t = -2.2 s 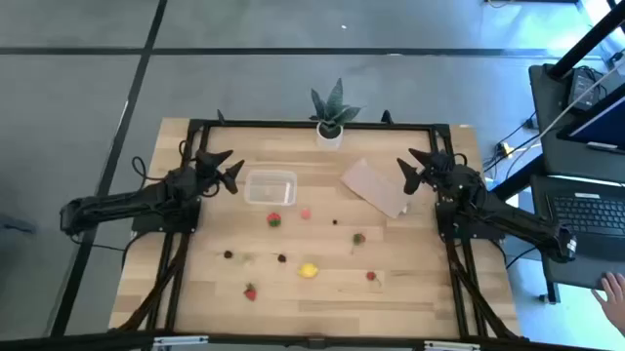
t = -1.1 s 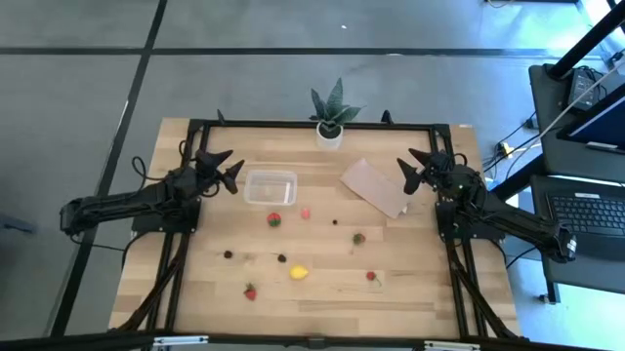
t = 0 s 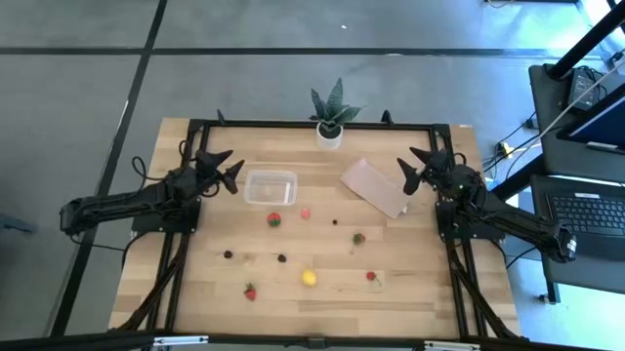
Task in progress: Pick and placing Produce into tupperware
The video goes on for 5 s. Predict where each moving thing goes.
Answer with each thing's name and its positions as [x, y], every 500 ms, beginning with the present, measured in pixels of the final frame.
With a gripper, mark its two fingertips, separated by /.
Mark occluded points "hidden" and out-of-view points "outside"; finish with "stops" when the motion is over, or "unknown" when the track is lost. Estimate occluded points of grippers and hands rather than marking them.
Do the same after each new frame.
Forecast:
yellow lemon: [309, 278] [310, 279] [311, 279] [313, 280] [316, 282] [320, 283] [323, 282] [322, 282] [318, 284] [312, 284] [305, 288]
robot's left gripper: [234, 152]/[244, 161] [234, 152]/[244, 161] [234, 152]/[244, 161] [233, 151]/[244, 160] [232, 148]/[243, 157] [241, 152]/[246, 162] [236, 147]/[241, 164] [229, 190]/[230, 205] [234, 227]/[235, 240] [224, 251]/[230, 261] [227, 249]/[234, 258]

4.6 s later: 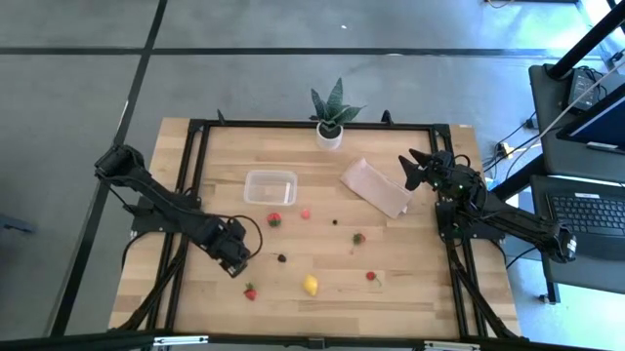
yellow lemon: [311, 285] [303, 290] [291, 298] [280, 307] [272, 325] [269, 332] stops
robot's left gripper: [223, 253]/[231, 262] [227, 249]/[234, 258] [227, 252]/[232, 261] [227, 252]/[232, 260] [229, 254]/[232, 260] [230, 254]/[233, 259] [251, 223]/[254, 228] [269, 180]/[272, 186] [275, 179]/[278, 184] [277, 184]/[280, 190] [275, 185]/[282, 195]

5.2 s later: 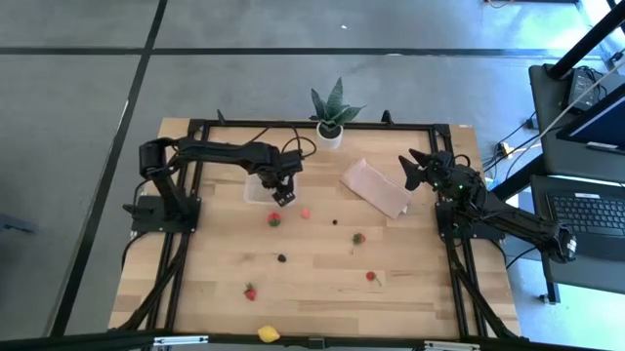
robot's left gripper: [274, 181]/[282, 194] [285, 177]/[294, 190] [270, 200]/[285, 210] [263, 217]/[281, 220] [265, 221]/[282, 220] [268, 223]/[284, 223] [266, 222]/[283, 222] [266, 218]/[283, 218] [269, 218]/[280, 218] stops

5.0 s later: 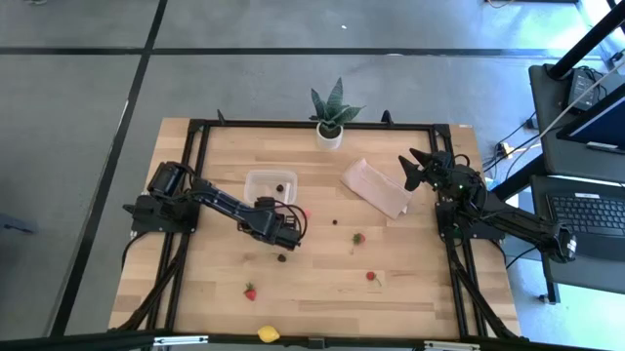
red strawberry: hidden hidden hidden hidden hidden [274, 211] [273, 178] hidden hidden hidden [272, 194]
robot's left gripper: [266, 219]/[277, 219] [263, 217]/[280, 218] [264, 213]/[280, 215] [267, 213]/[278, 214] [267, 221]/[278, 223] [271, 206]/[281, 208] [269, 175]/[280, 178] [271, 178]/[281, 181] [272, 185]/[283, 188] [272, 185]/[283, 190] [274, 184]/[289, 192]

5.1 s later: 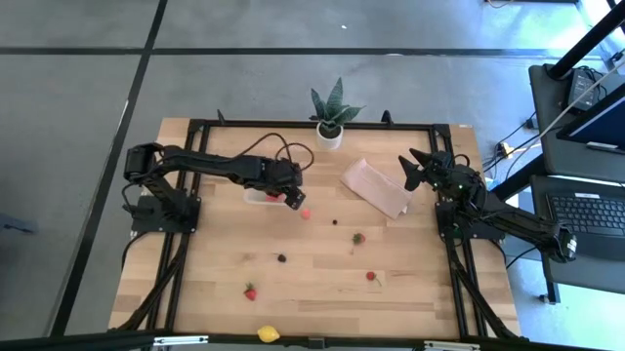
robot's left gripper: [284, 185]/[297, 196] [305, 180]/[305, 198] [318, 190]/[313, 205] [311, 205]/[306, 217] [314, 206]/[309, 217] [309, 207]/[305, 216] [307, 210]/[304, 217] [307, 211]/[305, 215] [309, 196]/[307, 200] [293, 175]/[292, 178] [280, 191]/[279, 195]

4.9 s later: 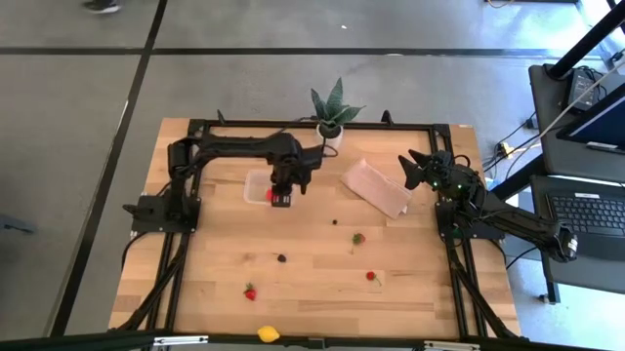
robot's left gripper: [281, 189]/[281, 193] [282, 188]/[282, 194] [276, 181]/[276, 192] [282, 184]/[280, 199] [296, 208]/[293, 227] [291, 245]/[288, 261] [289, 252]/[287, 265] [282, 252]/[280, 265] [281, 256]/[280, 264] [286, 251]/[285, 256] [284, 188]/[286, 194]

